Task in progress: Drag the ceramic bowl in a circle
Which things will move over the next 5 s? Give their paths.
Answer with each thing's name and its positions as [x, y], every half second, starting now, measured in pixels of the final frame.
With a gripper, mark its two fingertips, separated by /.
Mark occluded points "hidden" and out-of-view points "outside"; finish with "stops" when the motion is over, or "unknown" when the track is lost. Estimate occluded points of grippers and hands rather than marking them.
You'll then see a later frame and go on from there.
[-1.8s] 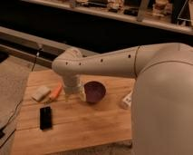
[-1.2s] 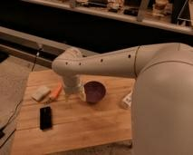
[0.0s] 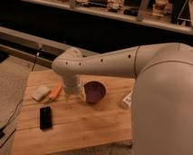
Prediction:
purple ceramic bowl: [94, 92] [94, 92] [94, 92] [94, 92] [94, 92] [94, 92] [94, 92] [95, 94] [93, 98] [94, 104] [97, 109]
robot's right gripper: [67, 102]/[86, 100] [67, 102]/[86, 100] [67, 102]/[86, 100] [70, 103]/[89, 100] [76, 99]/[93, 96] [75, 98]/[92, 94] [79, 99]/[88, 96] [83, 98]/[84, 98] [81, 101]/[82, 101] [78, 108]/[80, 107] [85, 110]/[87, 110]

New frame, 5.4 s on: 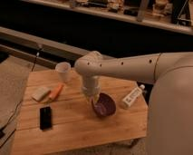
purple ceramic bowl: [103, 105] [104, 96] [97, 90] [87, 94] [82, 101] [91, 104] [99, 97] [97, 91] [88, 88] [89, 97] [91, 105]
robot's right gripper: [92, 104]/[93, 104] [94, 96]/[95, 96] [85, 90]/[86, 90] [74, 93]/[75, 93] [70, 104]/[71, 104] [82, 105]/[84, 104] [89, 97]/[91, 97] [87, 89]/[88, 89] [76, 91]/[77, 90] [69, 100]/[71, 100] [74, 111]/[75, 110]

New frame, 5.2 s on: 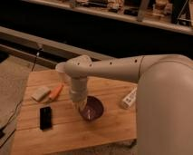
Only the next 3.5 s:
purple ceramic bowl: [91, 109] [103, 105] [105, 95] [94, 89] [86, 92] [83, 98] [84, 102] [84, 102]
robot's right gripper: [79, 113]/[80, 112] [91, 107]/[93, 106] [93, 97]/[94, 97] [83, 92]/[84, 92] [72, 97]/[74, 97] [71, 106]/[72, 105] [72, 112]/[76, 110] [66, 115]/[81, 107]

